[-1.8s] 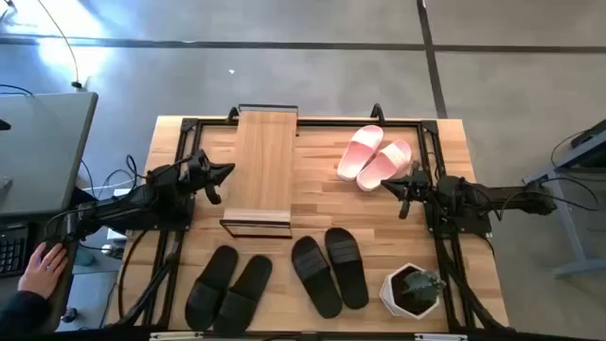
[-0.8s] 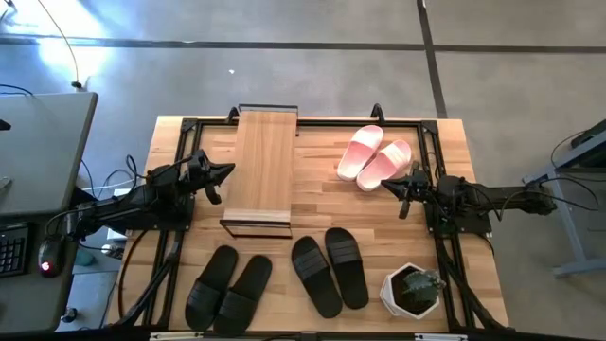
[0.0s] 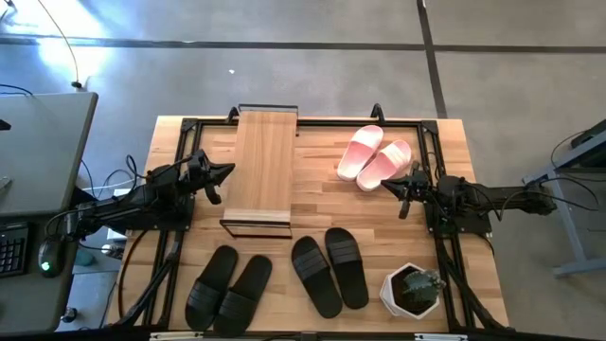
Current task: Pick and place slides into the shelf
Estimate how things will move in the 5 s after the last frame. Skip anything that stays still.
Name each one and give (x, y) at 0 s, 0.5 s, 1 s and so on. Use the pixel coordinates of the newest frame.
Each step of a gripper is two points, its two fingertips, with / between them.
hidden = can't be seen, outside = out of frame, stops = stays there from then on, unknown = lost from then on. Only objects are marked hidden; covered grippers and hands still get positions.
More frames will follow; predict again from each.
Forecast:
robot's right gripper: (380, 181)/(380, 181) (380, 181)/(380, 181) (380, 181)/(380, 181) (380, 181)/(380, 181) (380, 181)/(380, 181) (380, 181)/(380, 181) (384, 176)/(384, 176) (408, 180)/(407, 179) (399, 143)/(404, 138) (389, 149)/(394, 145) (388, 161)/(393, 157)

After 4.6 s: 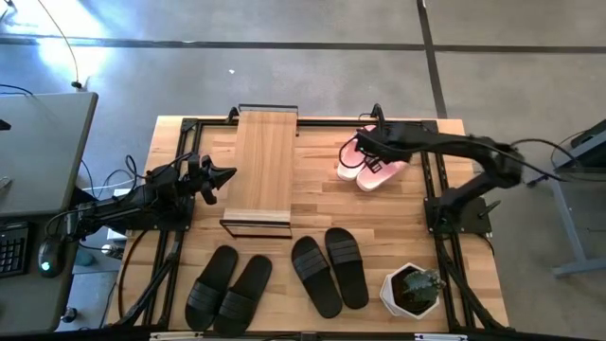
pink slide sandal: (384, 165) (384, 165) (384, 165) (384, 165) (387, 166) (387, 165) (381, 162) (362, 157) (303, 153) (274, 146) (268, 143)
robot's left gripper: (237, 170)/(237, 170) (237, 170)/(237, 170) (237, 172)/(237, 172) (237, 173)/(237, 173) (237, 173)/(237, 173) (237, 173)/(237, 173) (237, 173)/(237, 173) (238, 178)/(238, 179) (235, 186)/(235, 186) stops
robot's right gripper: (391, 152)/(396, 148) (388, 162)/(392, 158) (389, 160)/(393, 155) (390, 159)/(396, 152) (396, 159)/(402, 153) (398, 158)/(398, 157) (400, 157)/(400, 157) (364, 138)/(364, 138) (294, 138)/(294, 138) (272, 132)/(272, 132) (260, 133)/(260, 133)

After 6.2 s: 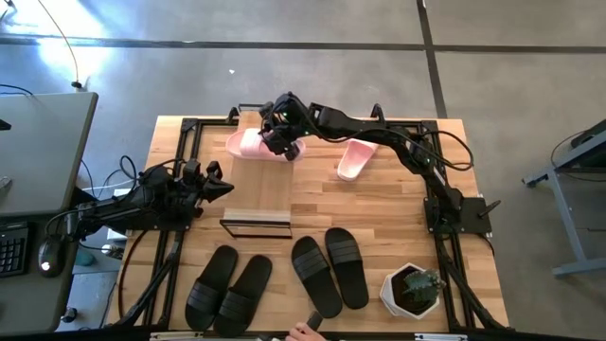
pink slide sandal: (266, 146) (267, 146) (267, 146) (267, 146) (287, 145) (315, 146) (331, 149) stops
robot's right gripper: (265, 141)/(261, 134) (268, 137)/(264, 131) (299, 130)/(299, 122) (345, 125)/(349, 119) (370, 142)/(374, 137) (363, 141)/(366, 136) (357, 141)/(360, 135) (342, 158)/(346, 151) (335, 169)/(340, 167) (331, 169)/(336, 168) (329, 168)/(336, 168)

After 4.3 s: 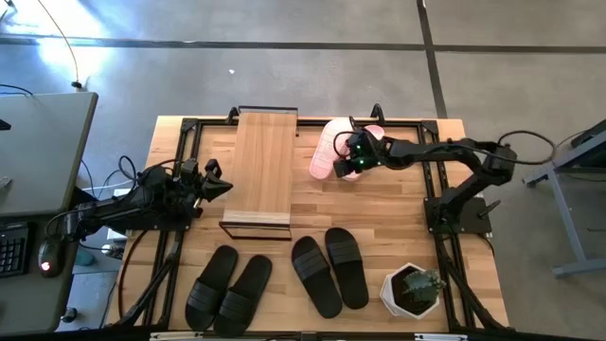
pink slide sandal: (331, 149) (331, 149) (331, 149) (331, 147) (330, 143) (327, 139) (335, 135) (330, 113) (311, 129) (303, 135) (304, 135)
robot's left gripper: (233, 186)/(233, 186) (233, 186)/(233, 186) (233, 187)/(233, 187) (233, 187)/(233, 187) (233, 187)/(233, 187) (233, 187)/(233, 187) (233, 187)/(233, 187) (232, 177)/(232, 177) (226, 154)/(226, 154) (252, 152)/(252, 152) (255, 143)/(257, 152)
robot's right gripper: (336, 169)/(341, 168) (330, 170)/(336, 170) (329, 165)/(338, 165) (323, 166)/(331, 166) (324, 158)/(330, 158) (325, 158)/(326, 157) (341, 154)/(342, 153) (344, 134)/(345, 132) (334, 135)/(334, 133) stops

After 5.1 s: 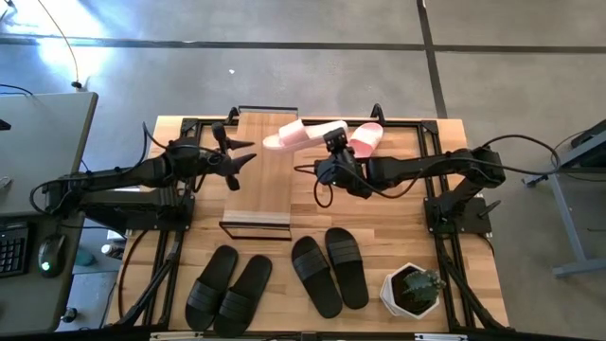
pink slide sandal: (304, 135) (298, 141) (294, 144) (292, 146) (278, 135) (273, 144) (268, 160) (267, 164) (268, 174) (268, 178) (269, 180)
robot's left gripper: (255, 143)/(257, 154) (262, 148)/(264, 160) (264, 152)/(265, 160) (263, 154)/(263, 156) (260, 152)/(260, 153) (250, 164)/(250, 165) (245, 178)/(245, 179) (240, 181)/(241, 183) (238, 187)/(238, 189) stops
robot's right gripper: (331, 135)/(330, 134) (324, 138)/(323, 136) (320, 141)/(320, 140) (318, 147)/(317, 142) (316, 158)/(316, 150) (320, 151)/(321, 141) (326, 136)/(327, 131) (321, 159)/(320, 151) (320, 156)/(320, 150) (318, 172)/(316, 162) (315, 176)/(313, 164)

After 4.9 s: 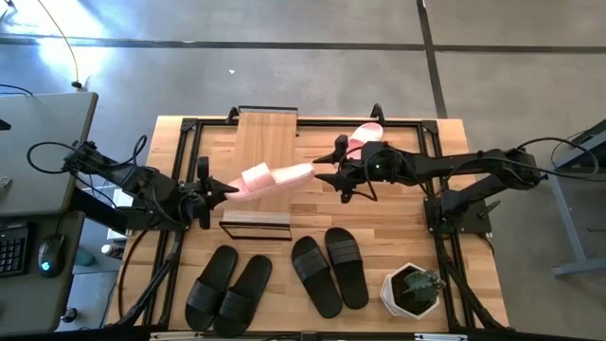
pink slide sandal: (269, 180) (267, 180) (268, 181) (269, 180) (269, 178) (269, 177) (269, 178) (269, 180) (270, 168) (271, 144) (266, 148)
robot's left gripper: (239, 191)/(239, 192) (237, 188)/(237, 189) (236, 187)/(236, 188) (236, 186)/(236, 187) (236, 186)/(236, 187) (236, 188)/(236, 189) (235, 188)/(236, 189) (236, 187)/(236, 188) (233, 167)/(236, 183) (228, 158)/(233, 175) (223, 158)/(228, 173)
robot's right gripper: (315, 176)/(313, 163) (314, 181)/(312, 168) (314, 184)/(312, 170) (318, 186)/(316, 173) (316, 179)/(314, 165) (314, 176)/(313, 161) (307, 181)/(305, 167) (306, 178)/(305, 171) (305, 165)/(305, 163) (306, 149)/(306, 147) (295, 152)/(295, 150)

